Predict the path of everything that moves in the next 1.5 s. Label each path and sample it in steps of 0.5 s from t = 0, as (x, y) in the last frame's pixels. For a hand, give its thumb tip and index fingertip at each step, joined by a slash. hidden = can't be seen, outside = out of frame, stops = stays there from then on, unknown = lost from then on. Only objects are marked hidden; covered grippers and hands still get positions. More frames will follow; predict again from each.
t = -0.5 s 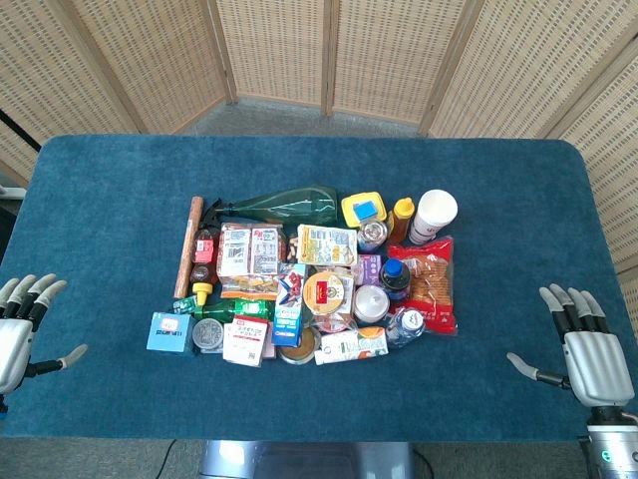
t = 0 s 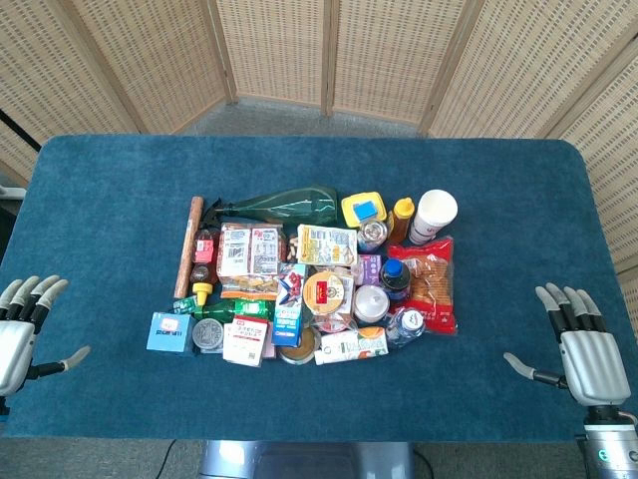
left robot hand: (89, 347)/(67, 281) (107, 354)/(91, 285) (144, 361)/(142, 294) (167, 362)/(179, 302)
right robot hand: (504, 354)/(538, 288) (506, 354)/(539, 288) (508, 356)/(542, 289) (515, 357)/(551, 291)

